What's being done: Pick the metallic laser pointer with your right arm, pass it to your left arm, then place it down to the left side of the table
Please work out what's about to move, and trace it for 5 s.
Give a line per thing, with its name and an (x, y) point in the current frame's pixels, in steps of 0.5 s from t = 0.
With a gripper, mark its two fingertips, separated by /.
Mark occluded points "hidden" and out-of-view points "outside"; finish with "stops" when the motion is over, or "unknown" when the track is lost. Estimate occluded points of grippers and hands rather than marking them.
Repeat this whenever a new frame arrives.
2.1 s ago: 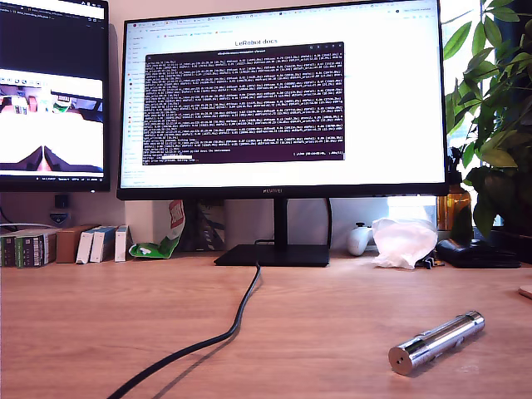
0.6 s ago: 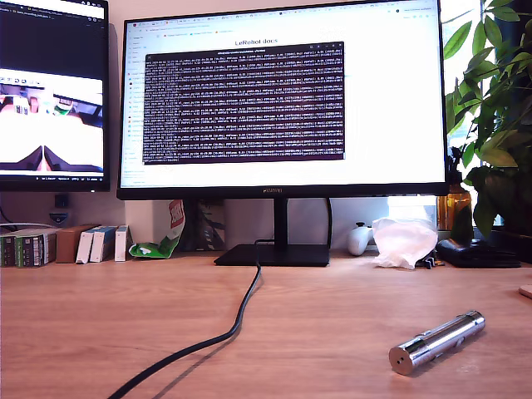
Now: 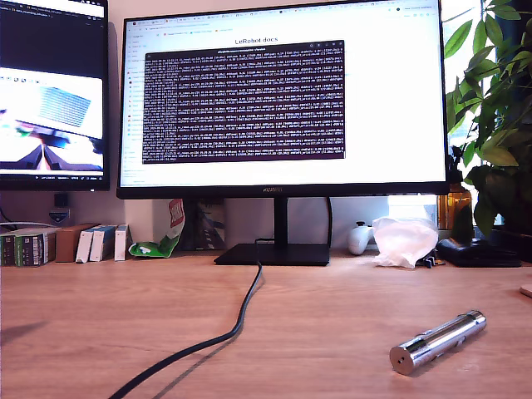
metallic laser pointer: (438, 342) (438, 342) (438, 342) (438, 342) (438, 342) (438, 342) (438, 342) (418, 317) (329, 194) (261, 81) (228, 3)
left gripper: outside (37, 81)/(33, 85) (37, 90)/(34, 93) (37, 98)/(34, 102) (37, 104)/(34, 108) (37, 106)/(34, 110) (36, 106)/(33, 110) (39, 95)/(37, 100) (54, 55)/(50, 60) outside outside
right gripper: outside (499, 62)/(503, 66) (473, 151)/(482, 156) (445, 245)/(460, 251) (424, 310)/(448, 319) (413, 332)/(451, 347) (409, 345)/(443, 361) (390, 320)/(408, 332) (309, 186)/(314, 189) (234, 62)/(239, 64) outside

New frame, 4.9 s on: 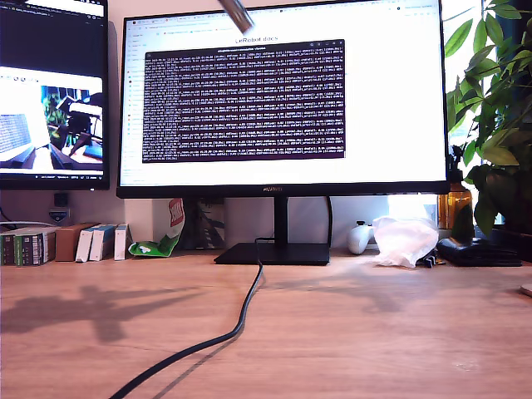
metallic laser pointer: (228, 3) hidden hidden hidden hidden (120, 60) (111, 107) (104, 123) (77, 171) (62, 218) (37, 275)
left gripper: outside outside outside outside outside (140, 66)/(134, 69) (132, 123)/(126, 125) (124, 138)/(118, 139) (95, 184)/(91, 183) (75, 228)/(72, 225) (48, 285)/(38, 287)
right gripper: outside outside outside outside outside outside (319, 69)/(323, 70) (393, 79)/(397, 81) (449, 40)/(453, 42) (476, 56)/(481, 58) (486, 43)/(491, 47)

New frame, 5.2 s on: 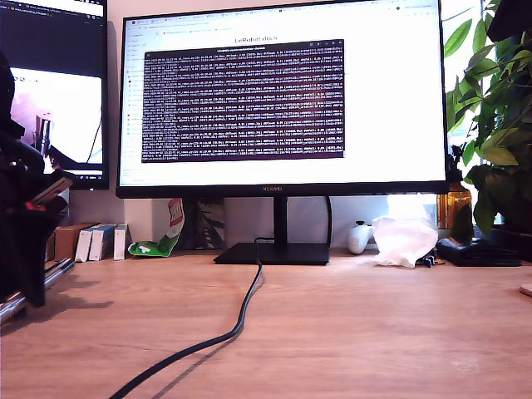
metallic laser pointer: (27, 293) (31, 297) (36, 306) (42, 308) stops
left gripper: (39, 305)/(26, 309) (34, 306)/(17, 314) (50, 269)/(30, 281) (61, 236)/(54, 239) (81, 206)/(75, 208) (73, 173)/(67, 174) (39, 150)/(34, 151) (24, 182)/(18, 182) outside outside outside
right gripper: (488, 36)/(494, 41) (486, 33)/(491, 38) (485, 33)/(491, 37) (495, 25)/(500, 29) (504, 17)/(509, 20) outside outside outside outside outside outside

